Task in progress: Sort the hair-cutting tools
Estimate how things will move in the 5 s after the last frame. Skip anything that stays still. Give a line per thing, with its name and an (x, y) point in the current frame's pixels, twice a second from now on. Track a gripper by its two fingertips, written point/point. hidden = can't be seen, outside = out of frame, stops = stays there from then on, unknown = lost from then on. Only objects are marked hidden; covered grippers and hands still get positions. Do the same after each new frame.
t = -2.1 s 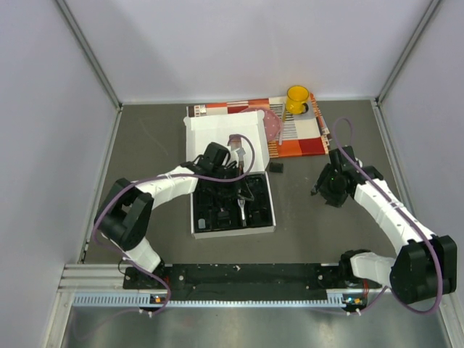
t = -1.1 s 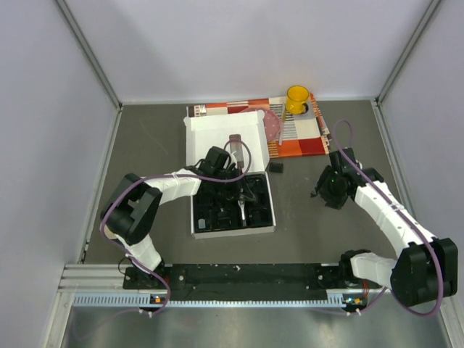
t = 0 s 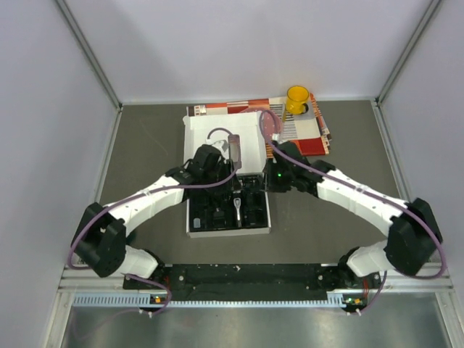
robot's left gripper: (234, 188)/(241, 187) (222, 195)/(230, 195) (222, 195)/(229, 194) (220, 199)/(227, 199) (219, 203)/(225, 202) (219, 202)/(225, 201) (213, 196)/(225, 195) (210, 192)/(227, 192) (208, 190)/(226, 190) (208, 190)/(225, 190) (218, 188)/(236, 189)
robot's right gripper: (262, 187)/(266, 187) (248, 193)/(250, 193) (247, 192)/(248, 192) (247, 189)/(249, 189) (250, 199)/(251, 199) (250, 195)/(253, 194) (274, 164)/(291, 168) (274, 167)/(295, 170) (270, 165)/(290, 166) (275, 167)/(286, 168) (282, 171)/(292, 174)

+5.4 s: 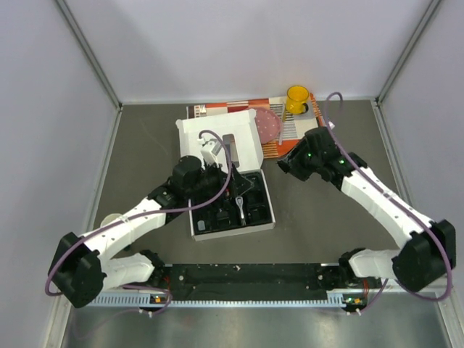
small black comb attachment: (283, 165) (274, 160) (272, 154) (267, 155) (255, 156) (245, 168) (243, 177) (244, 180) (246, 180) (249, 182) (252, 183)
robot's left gripper: (236, 180)/(253, 184) (260, 160)/(273, 167) (261, 155)/(271, 160) (270, 157)/(270, 157) (259, 160)/(259, 160) (246, 177)/(246, 177) (249, 182)/(249, 182) (250, 183)/(250, 183) (252, 183)/(252, 183) (245, 184)/(254, 180) (237, 174)/(244, 173)
robot's right gripper: (281, 160)/(288, 169) (269, 155)/(274, 165) (269, 148)/(273, 159) (268, 148)/(273, 159) (282, 148)/(291, 168) (290, 169)/(305, 185) (290, 172)/(304, 187) (289, 176)/(304, 190) (289, 180)/(304, 195) (289, 181)/(303, 195) (277, 181)/(287, 187)

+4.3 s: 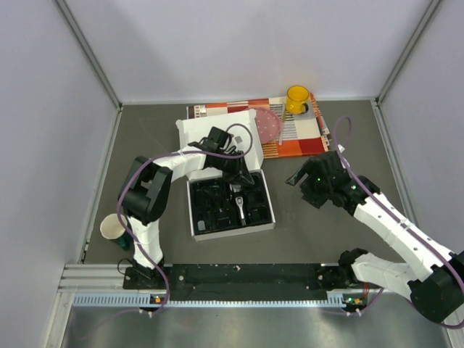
white hair clipper kit box: (225, 175) (225, 175) (225, 175) (225, 175) (225, 175) (225, 175) (226, 173) (227, 169) (227, 171) (228, 182) (228, 190)
robot's left gripper: (249, 184)/(253, 182) (242, 180)/(250, 177) (218, 163)/(225, 162) (167, 161)/(174, 157) (165, 169)/(171, 163) (172, 168)/(179, 161) (180, 166)/(188, 159) (186, 162)/(192, 155) (186, 160)/(191, 154) (187, 165)/(192, 159) (171, 167)/(176, 162)
robot's right gripper: (289, 181)/(303, 195) (286, 185)/(300, 196) (258, 175)/(261, 176) (247, 182)/(247, 182) (249, 163)/(250, 163) (272, 144)/(280, 147) (259, 151)/(267, 153) (260, 154)/(267, 157) (260, 152)/(267, 155) (261, 153)/(267, 157) (269, 153)/(276, 158)

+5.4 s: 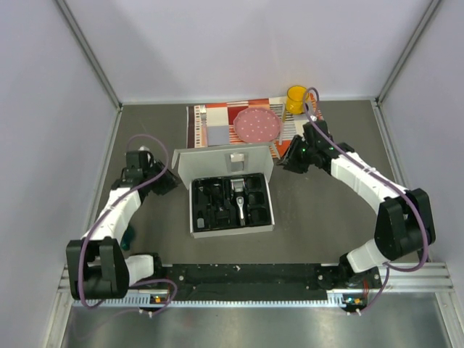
white hair clipper kit box: (228, 190) (229, 191) (229, 191) (228, 189) (228, 190) (229, 196) (230, 203) (231, 206) (232, 209) stops
robot's left gripper: (177, 184)/(181, 180) (186, 189)/(189, 186) (187, 192)/(190, 189) (182, 197)/(185, 194) (177, 188)/(181, 183) (184, 187)/(188, 183) (183, 191)/(187, 187) (170, 185)/(178, 178) (191, 192)/(199, 185) (192, 202)/(202, 195) (184, 215)/(199, 206)
robot's right gripper: (278, 164)/(283, 167) (270, 174)/(275, 177) (270, 184)/(275, 186) (275, 183)/(280, 185) (275, 159)/(281, 162) (269, 164)/(274, 167) (270, 172)/(275, 175) (276, 165)/(286, 169) (258, 183)/(271, 186) (262, 194)/(277, 197) (266, 211)/(286, 212)

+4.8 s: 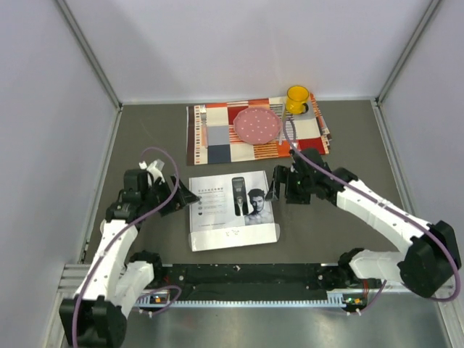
white hair clipper kit box: (233, 211) (233, 211) (238, 209) (240, 197) (241, 192) (242, 188) stops
robot's left gripper: (183, 207)/(198, 199) (178, 229)/(197, 217) (196, 213)/(213, 202) (202, 190)/(220, 179) (195, 192)/(215, 185) (196, 207)/(214, 200) (203, 211)/(218, 204) (201, 214)/(215, 208) stops
robot's right gripper: (266, 199)/(286, 201) (268, 212)/(290, 213) (257, 199)/(277, 201) (258, 179)/(278, 181) (268, 182)/(289, 183) (270, 200)/(287, 202) (266, 204)/(281, 208) (270, 206)/(284, 209) (271, 206)/(284, 208) stops

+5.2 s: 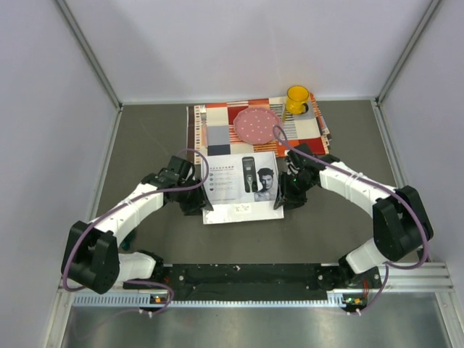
white hair clipper kit box: (242, 188) (242, 188) (242, 188) (242, 188) (242, 188) (243, 190) (242, 197) (242, 203) (243, 208) stops
robot's left gripper: (203, 213)/(212, 209) (202, 212)/(212, 208) (204, 190)/(214, 187) (214, 193)/(221, 191) (211, 152)/(225, 148) (221, 159)/(228, 157) (212, 184)/(218, 182) (207, 199)/(213, 198) (207, 203)/(213, 202) (197, 214)/(203, 212) (207, 232)/(209, 231)
robot's right gripper: (275, 208)/(283, 209) (279, 207)/(285, 207) (275, 185)/(281, 185) (272, 192)/(275, 192) (274, 182)/(278, 182) (280, 204)/(284, 204) (286, 212)/(289, 213) (276, 205)/(278, 206) (276, 198)/(283, 198) (286, 235)/(291, 235) (276, 247)/(277, 248)

